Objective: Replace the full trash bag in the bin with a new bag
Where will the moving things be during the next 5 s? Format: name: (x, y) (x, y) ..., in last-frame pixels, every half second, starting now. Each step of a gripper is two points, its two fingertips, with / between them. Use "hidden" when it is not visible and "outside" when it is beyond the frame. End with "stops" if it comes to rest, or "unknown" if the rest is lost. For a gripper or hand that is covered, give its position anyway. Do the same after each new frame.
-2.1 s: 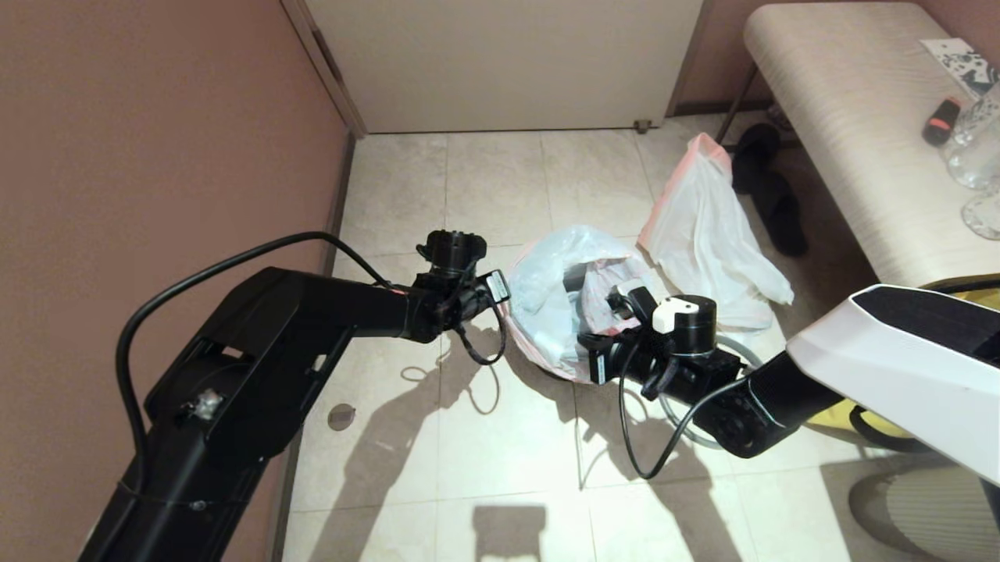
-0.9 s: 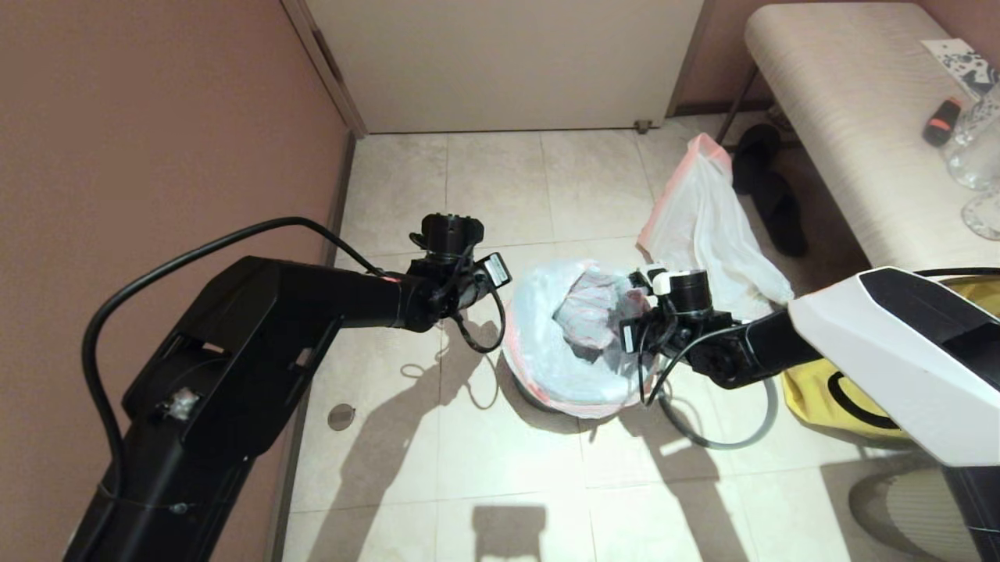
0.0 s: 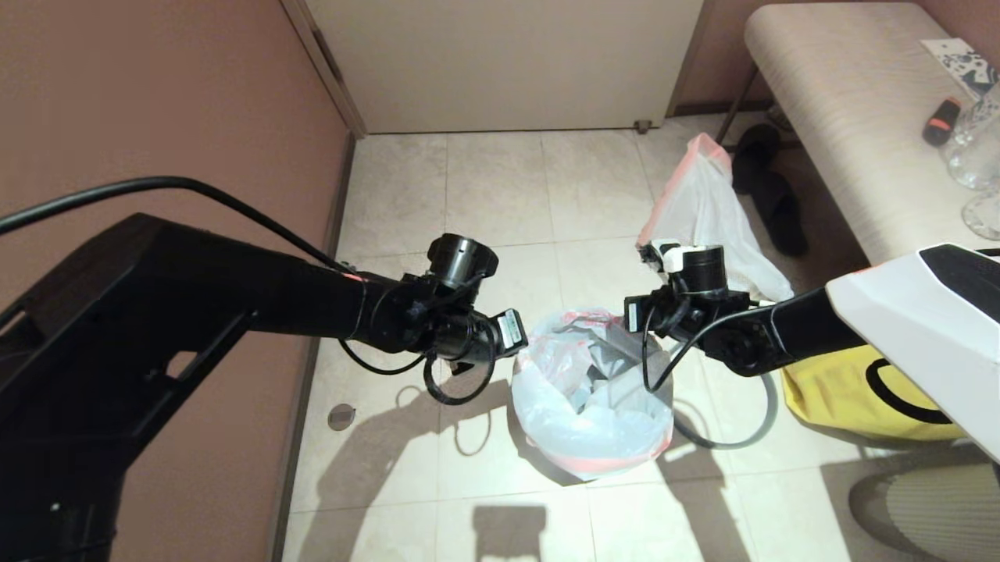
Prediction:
dark round trash bin: (591, 393) (591, 393) (593, 391) (596, 388) (598, 386) (598, 385) (597, 381) (597, 381) (597, 381) (597, 372) (597, 372)
pale blue trash bag with red print: (592, 393) (592, 393) (594, 391) (597, 388) (600, 386) (600, 385) (598, 381) (598, 381) (598, 381) (598, 371) (598, 370)
robot's left gripper: (512, 349)/(513, 348) (538, 338)/(539, 338) (518, 312)/(519, 311) (516, 301)/(517, 300) (519, 303)/(519, 303) (519, 303)/(520, 303) (519, 304)/(520, 303) (520, 305)/(521, 304) (520, 308)/(521, 308) stops
robot's right gripper: (635, 301)/(636, 301) (658, 349)/(659, 348) (660, 430)/(662, 430) (643, 414)/(644, 414) (638, 440)/(639, 440) (632, 461)/(633, 461) (626, 455)/(627, 455) (621, 452)/(622, 451) (616, 457)/(617, 457) (611, 452)/(613, 452) (604, 441)/(605, 440)

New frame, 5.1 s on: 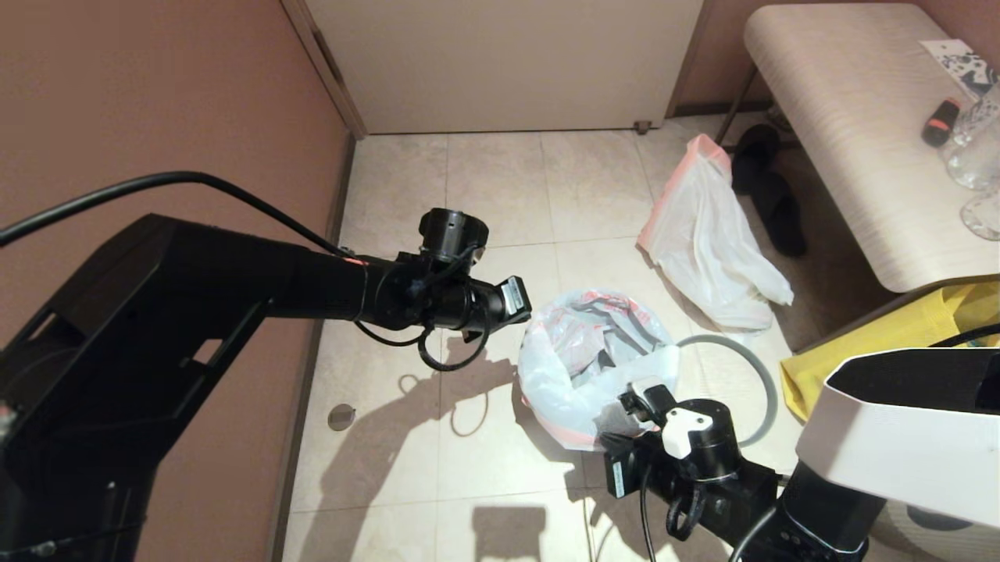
robot's right gripper: (605, 438)/(606, 437) (609, 441)/(610, 440) (613, 440)/(614, 440) (633, 421)/(634, 420) (644, 410)/(645, 410) (649, 409)/(650, 409) (661, 393)/(662, 393) (672, 410)/(674, 409) (662, 405)/(663, 404) (646, 420)/(647, 419) (625, 435)/(626, 434)

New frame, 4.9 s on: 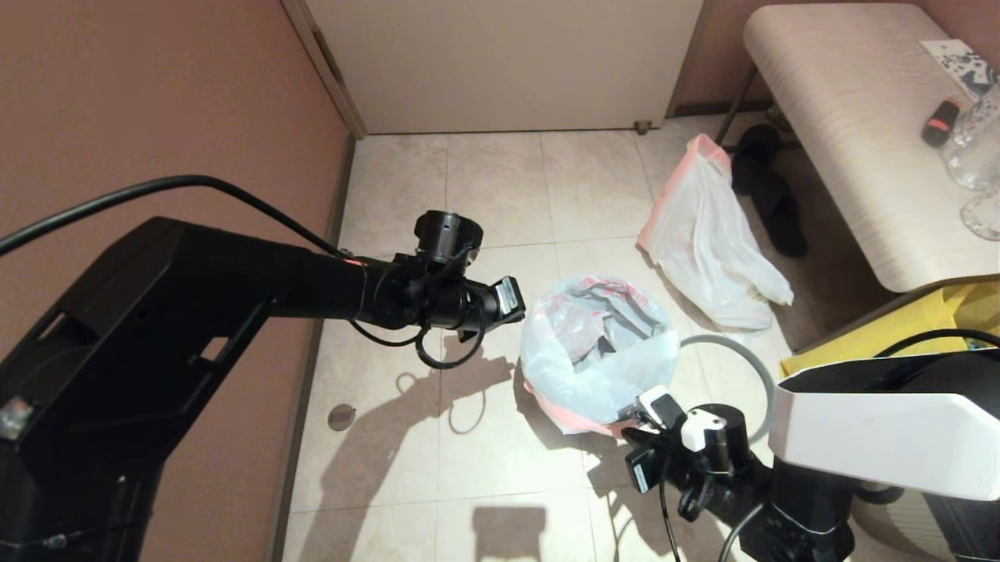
robot's left gripper: (519, 315)/(520, 315) (520, 316)/(521, 315) (524, 335)/(525, 335) (539, 403)/(540, 403) (579, 411)/(580, 411) (570, 411)/(571, 411) (567, 415)/(568, 415) (563, 425)/(564, 425) (564, 414)/(565, 414) (561, 407)/(562, 407) (558, 405)/(559, 405)
robot's right gripper: (627, 433)/(628, 432) (612, 432)/(613, 431) (632, 444)/(633, 444) (640, 441)/(641, 440) (653, 424)/(654, 424) stops

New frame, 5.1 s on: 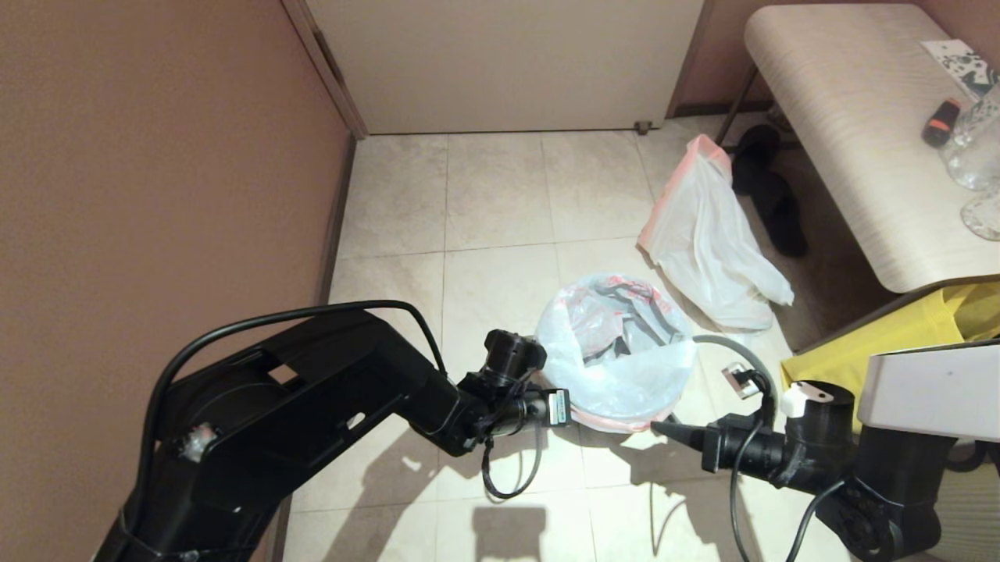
dark round trash bin: (612, 356) (612, 356) (612, 356) (612, 359) (609, 373) (598, 379) (564, 337) (597, 298) (617, 289) stops
pale blue trash bag with red print: (616, 354) (616, 354) (616, 354) (615, 358) (612, 375) (597, 381) (553, 333) (599, 283) (622, 276) stops
robot's left gripper: (558, 404)/(559, 404) (560, 398)/(561, 398) (578, 307)/(579, 307) (590, 351)/(591, 351) (553, 394)/(554, 394) (535, 392)/(536, 392) (508, 380)/(509, 380) (508, 346)/(509, 346) (529, 347)/(530, 347) (544, 322)/(545, 322) (516, 275)/(517, 274)
robot's right gripper: (653, 428)/(654, 428) (654, 427)/(655, 427) (655, 429)/(656, 429) (663, 429)/(663, 429) (663, 428)/(664, 428) (667, 424)/(667, 423) (688, 415)/(689, 415) (690, 410)/(690, 410) (691, 390)/(691, 390) (695, 327)/(696, 327) (696, 269)/(716, 268)

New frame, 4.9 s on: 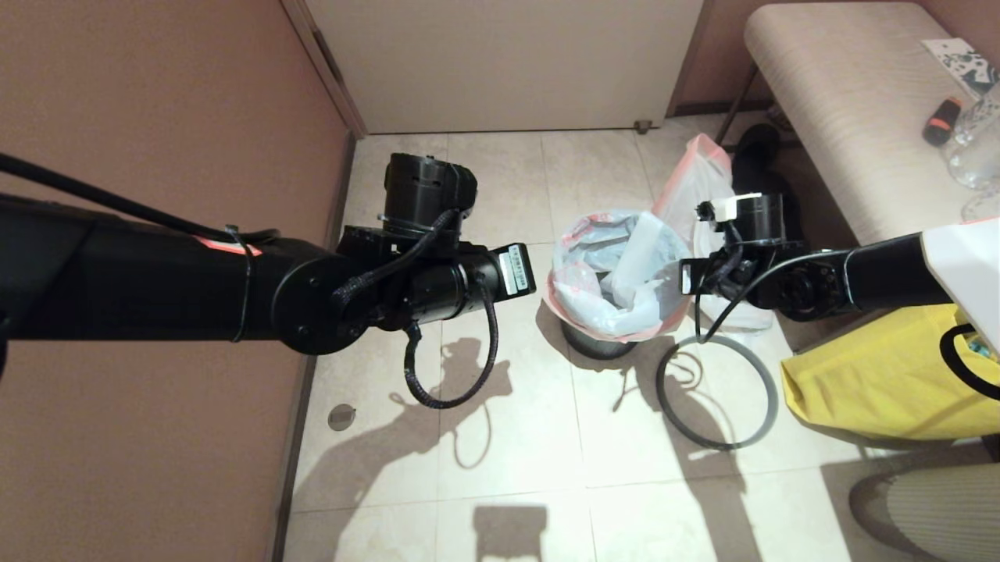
dark round trash bin: (617, 289) (617, 289) (617, 289) (616, 289) (614, 318) (613, 354) (611, 390) (579, 415) (564, 431) stops
pale blue trash bag with red print: (622, 276) (622, 276) (621, 276) (619, 276) (618, 309) (616, 350) (614, 391) (581, 417) (564, 433) stops
robot's left gripper: (517, 275)/(518, 275) (519, 268)/(520, 267) (512, 259)/(513, 259) (508, 254)/(509, 253) (516, 264)/(517, 263) (522, 274)/(524, 274) (526, 280)/(527, 280) (528, 285)/(530, 285) (531, 293)/(532, 293) (484, 322)/(485, 322) (428, 339)/(429, 339)
robot's right gripper: (692, 269)/(706, 269) (677, 290)/(724, 291) (646, 310)/(697, 313) (638, 307)/(692, 315) (651, 311)/(679, 315) (666, 320)/(675, 321) (675, 362)/(683, 361) (634, 396)/(654, 391) (642, 384)/(687, 372) (670, 390)/(672, 389) (670, 420)/(671, 420)

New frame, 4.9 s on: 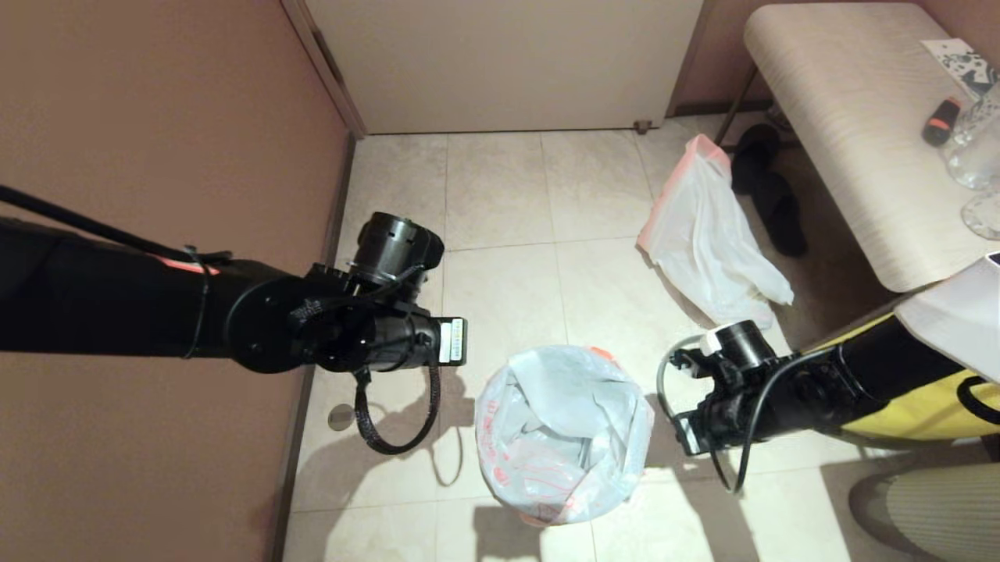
robot's left gripper: (441, 343)/(443, 343) (423, 319)/(424, 320) (417, 305)/(419, 305) (410, 310)/(412, 310) (415, 307)/(416, 308) (418, 317)/(419, 318) (421, 320)/(422, 321) (428, 323)/(429, 324) (430, 324)/(431, 325) (433, 325)/(435, 325) (490, 323)/(491, 323)
robot's right gripper: (681, 437)/(683, 436) (662, 390)/(663, 390) (647, 401)/(648, 401) (643, 403)/(644, 403) (641, 409)/(642, 409) (642, 398)/(643, 398) (642, 401)/(643, 401) (642, 406)/(643, 406) (641, 410)/(642, 410) stops

